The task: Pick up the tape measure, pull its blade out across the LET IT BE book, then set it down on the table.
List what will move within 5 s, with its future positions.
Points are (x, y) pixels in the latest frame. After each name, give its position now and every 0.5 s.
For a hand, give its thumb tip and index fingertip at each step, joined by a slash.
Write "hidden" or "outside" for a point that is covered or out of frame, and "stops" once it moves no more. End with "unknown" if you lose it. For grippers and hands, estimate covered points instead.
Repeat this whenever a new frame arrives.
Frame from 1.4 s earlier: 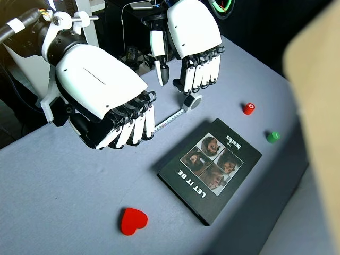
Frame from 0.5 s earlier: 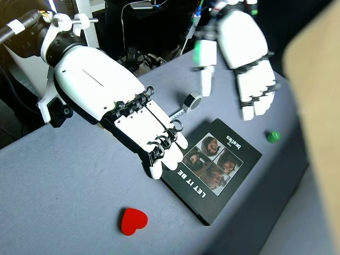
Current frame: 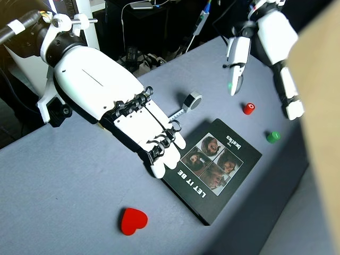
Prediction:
right robot hand: (233, 95)/(291, 118) (218, 91)/(259, 113) (203, 87)/(227, 109) (197, 86)/(211, 107) (202, 90)/(217, 109) (197, 89)/(211, 107) (192, 88)/(205, 105) (189, 90)/(200, 106) (189, 93)/(201, 110) (188, 94)/(199, 110) (186, 94)/(196, 109)

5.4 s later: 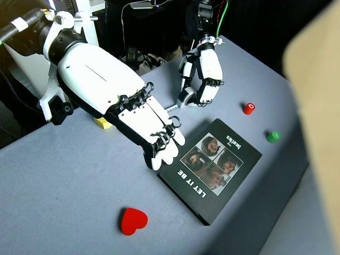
silver and black tape measure: (186, 97) (192, 99) (211, 101) (234, 101) (257, 102) stops
left robot hand: (134, 112)/(182, 143) (137, 109)/(183, 140) (160, 115)/(192, 146) (189, 124)/(216, 148) (217, 133)/(241, 150) (225, 133)/(248, 149) (227, 136)/(248, 150) (225, 141)/(242, 151) (220, 144)/(235, 152) (218, 145)/(232, 152) (217, 146)/(229, 152)
right robot hand: (182, 91)/(192, 105) (186, 94)/(197, 106) (206, 92)/(216, 108) (227, 95)/(240, 109) (248, 97)/(263, 110) (248, 96)/(262, 110) (248, 97)/(262, 110) (248, 97)/(263, 110) stops

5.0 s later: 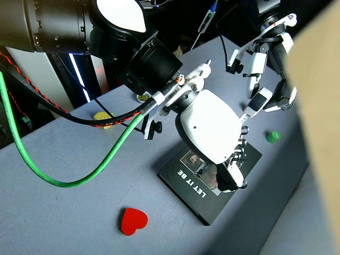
left robot hand: (217, 146)/(229, 152) (217, 146)/(224, 148) (215, 146)/(220, 148) (205, 152)/(210, 154) (197, 162)/(202, 164) (188, 173)/(194, 176) (176, 189)/(184, 194) (177, 178)/(193, 192) (203, 147)/(227, 164) (211, 145)/(233, 158) (213, 149)/(230, 157)

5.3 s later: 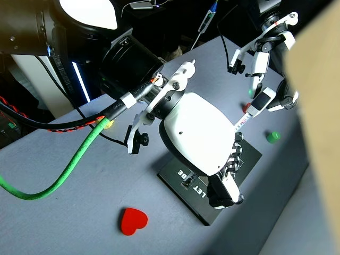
silver and black tape measure: (261, 101) (261, 101) (259, 102) (257, 103) (256, 103) (257, 103) (257, 103) (256, 102) (255, 101) stops
left robot hand: (214, 150)/(227, 156) (216, 147)/(223, 151) (207, 156)/(213, 159) (198, 165)/(203, 168) (186, 178)/(192, 181) (174, 191)/(181, 195) (171, 185)/(183, 191) (173, 161)/(196, 170) (175, 137)/(209, 149) (167, 121)/(211, 136) (162, 116)/(209, 133)
right robot hand: (252, 98)/(269, 109) (252, 98)/(269, 109) (250, 98)/(267, 110) (248, 99)/(265, 111) (248, 99)/(264, 112) (248, 99)/(264, 112) (248, 98)/(264, 111) (248, 97)/(263, 109) (248, 96)/(261, 107) stops

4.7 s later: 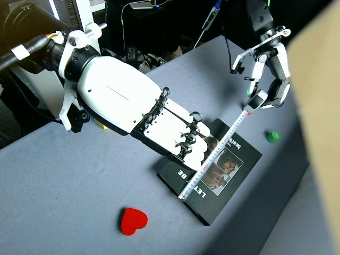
silver and black tape measure: (256, 101) (252, 103) (249, 104) (248, 104) (239, 94) (224, 89) (211, 92) (211, 96) (210, 102) (211, 106) (211, 106)
left robot hand: (162, 117)/(209, 133) (161, 116)/(209, 132) (161, 114)/(210, 130) (161, 114)/(210, 130) (161, 114)/(210, 130) (160, 115)/(208, 131) (159, 115)/(206, 132) (159, 115)/(206, 131) (159, 114)/(206, 130) (154, 115)/(196, 131) (143, 115)/(172, 133)
right robot hand: (249, 96)/(262, 107) (245, 98)/(257, 108) (243, 99)/(254, 109) (242, 99)/(253, 109) (232, 89)/(244, 100) (218, 84)/(229, 96) (206, 87)/(216, 99) (208, 90)/(218, 103) (208, 92)/(225, 108) (217, 94)/(240, 108) (242, 101)/(257, 100)

